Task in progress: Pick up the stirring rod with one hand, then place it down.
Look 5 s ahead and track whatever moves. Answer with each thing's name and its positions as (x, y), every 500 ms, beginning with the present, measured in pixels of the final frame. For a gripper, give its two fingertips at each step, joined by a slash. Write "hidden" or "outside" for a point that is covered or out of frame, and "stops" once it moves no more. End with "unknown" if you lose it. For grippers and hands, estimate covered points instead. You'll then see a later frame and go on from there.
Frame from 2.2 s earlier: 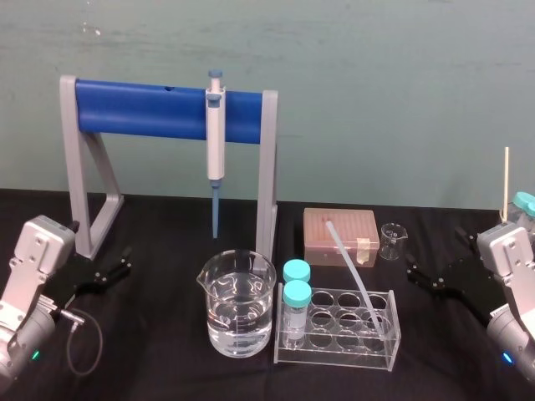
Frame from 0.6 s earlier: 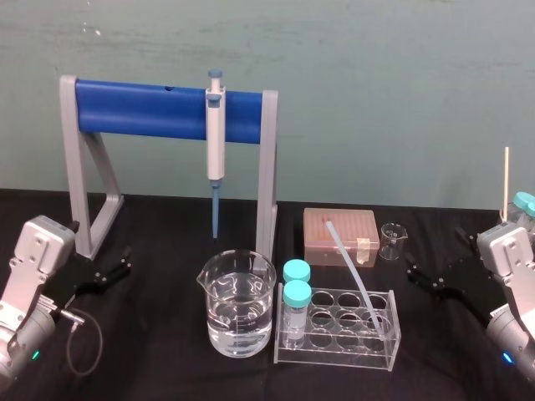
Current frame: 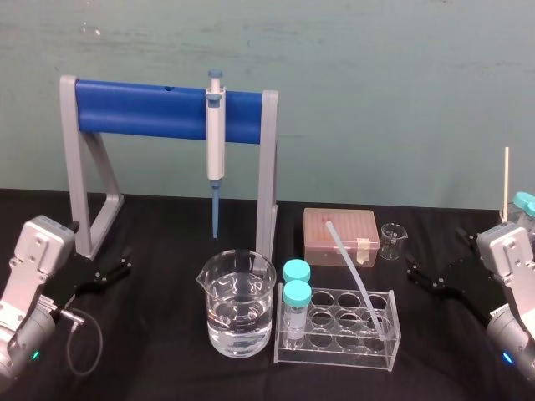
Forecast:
robot's right gripper: (408, 253)/(454, 230) (407, 242)/(455, 218) (372, 212)/(422, 180) (330, 222)/(374, 185) (321, 229)/(361, 197) (315, 237)/(352, 208) (314, 247)/(350, 220) (313, 247)/(349, 220) (317, 243)/(344, 223) (327, 237)/(337, 230) (332, 236)/(335, 233)

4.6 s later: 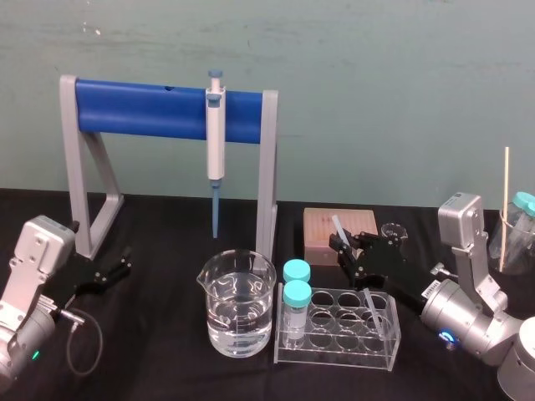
translucent white stirring rod: (360, 277) (360, 277) (377, 253) (394, 229) (409, 213) (410, 217) stops
robot's right gripper: (330, 236)/(336, 232) (332, 236)/(335, 233) (344, 212)/(348, 209) (382, 163)/(386, 160) (398, 169)/(402, 166) (402, 177)/(406, 175) stops

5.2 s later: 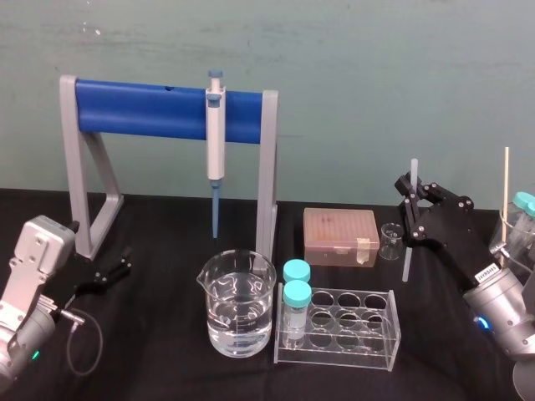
translucent white stirring rod: (411, 221) (411, 221) (411, 221) (411, 221) (395, 223) (379, 228) (371, 237) (373, 241) (372, 249) (368, 259) (365, 265)
robot's right gripper: (401, 176)/(406, 173) (401, 176)/(406, 173) (401, 176)/(406, 173) (401, 176)/(406, 173) (389, 175)/(393, 173) (366, 184)/(370, 182) (358, 194)/(362, 191) (359, 197)/(363, 194) (356, 205)/(360, 202) (349, 214)/(353, 212) (344, 229)/(347, 227)

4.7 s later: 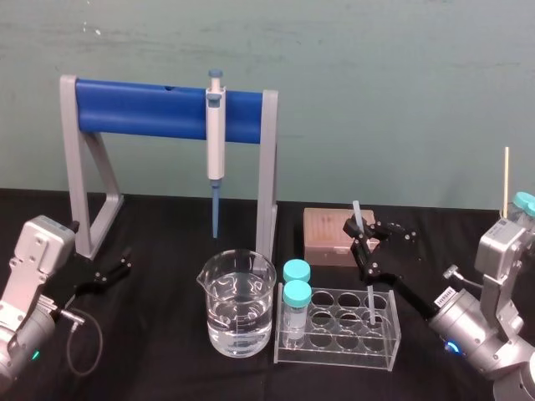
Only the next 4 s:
translucent white stirring rod: (366, 262) (365, 267) (363, 272) (361, 277) stops
robot's right gripper: (347, 220)/(351, 217) (343, 233)/(347, 231) (343, 234)/(347, 231) (337, 234)/(349, 225) (327, 240)/(357, 218) (324, 242)/(362, 213) (347, 202)/(392, 174) (385, 209)/(433, 188) (402, 243)/(448, 229)

